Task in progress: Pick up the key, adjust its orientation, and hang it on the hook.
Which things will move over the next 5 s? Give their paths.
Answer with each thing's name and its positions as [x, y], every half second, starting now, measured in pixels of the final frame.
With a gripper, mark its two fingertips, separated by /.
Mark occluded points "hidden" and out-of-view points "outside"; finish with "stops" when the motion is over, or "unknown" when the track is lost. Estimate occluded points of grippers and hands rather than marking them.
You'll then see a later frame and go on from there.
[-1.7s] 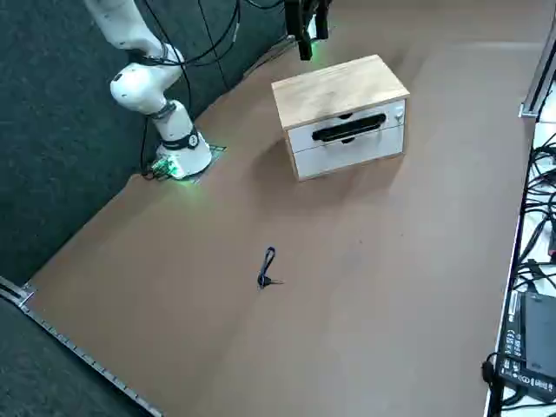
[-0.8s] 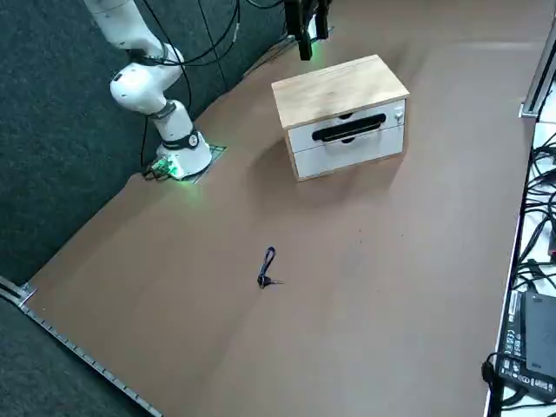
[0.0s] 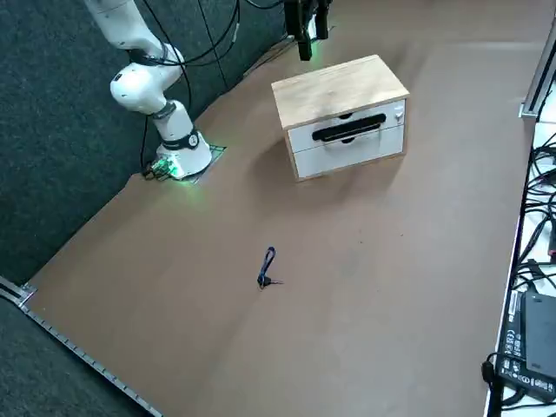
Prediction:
black two-finger gripper: [306, 59]/[322, 38] [300, 67]/[323, 47] [289, 81]/[318, 63] [266, 105]/[303, 95] [246, 130]/[288, 129] [240, 159]/[277, 166] [244, 198]/[279, 205] [247, 226]/[280, 233] [249, 236]/[281, 242] [251, 245]/[282, 251] [255, 252]/[281, 258]

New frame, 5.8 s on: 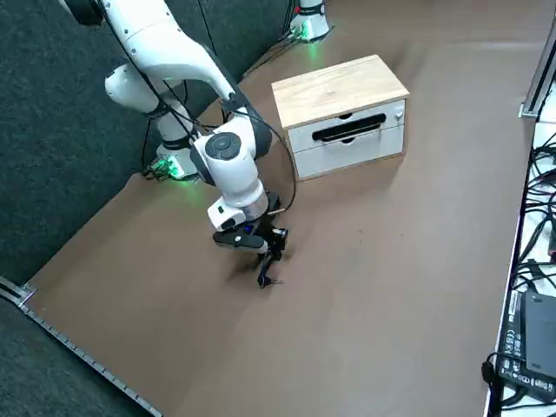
key with blue strap: [268, 268] [272, 259] [276, 249] [282, 237] [299, 212] [317, 189] [342, 179] [367, 168] [384, 159] [388, 153] [392, 148]
black two-finger gripper: [264, 257]/[275, 260] [269, 247]/[278, 249] [274, 238]/[282, 238] [280, 225]/[287, 225] [292, 201]/[299, 199] [306, 181]/[313, 177] [329, 176]/[333, 171] [352, 171]/[354, 165] [370, 166]/[369, 159] [378, 160]/[375, 155] [386, 154]/[381, 151]

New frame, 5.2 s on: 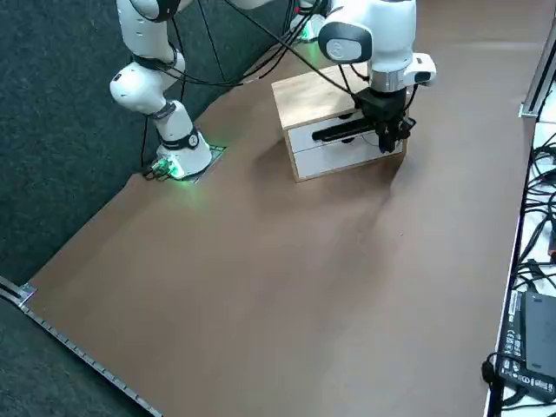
black two-finger gripper: [390, 151]/[384, 149] [391, 148]/[385, 146] [392, 148]/[385, 146] [392, 149]/[386, 147] [392, 149]/[386, 147] [391, 151]/[385, 149] [390, 153]/[384, 151] [399, 153]/[381, 146] [407, 152]/[380, 142] [410, 145]/[381, 134] [409, 129]/[380, 116]

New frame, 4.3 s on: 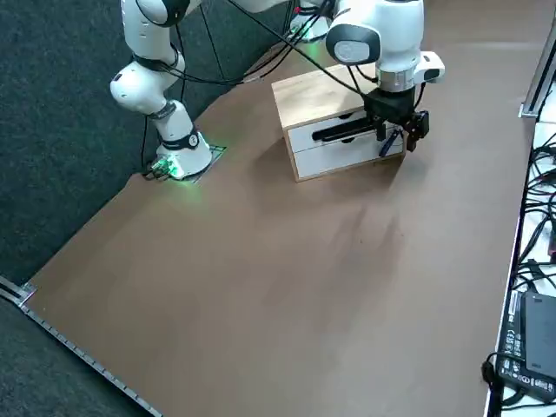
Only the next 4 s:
black two-finger gripper: [411, 150]/[381, 140] [410, 135]/[380, 122] [404, 117]/[377, 102] [376, 90]/[361, 72] [347, 63]/[346, 43] [330, 60]/[336, 39] [312, 56]/[326, 35] [300, 55]/[319, 34] [299, 56]/[318, 36]

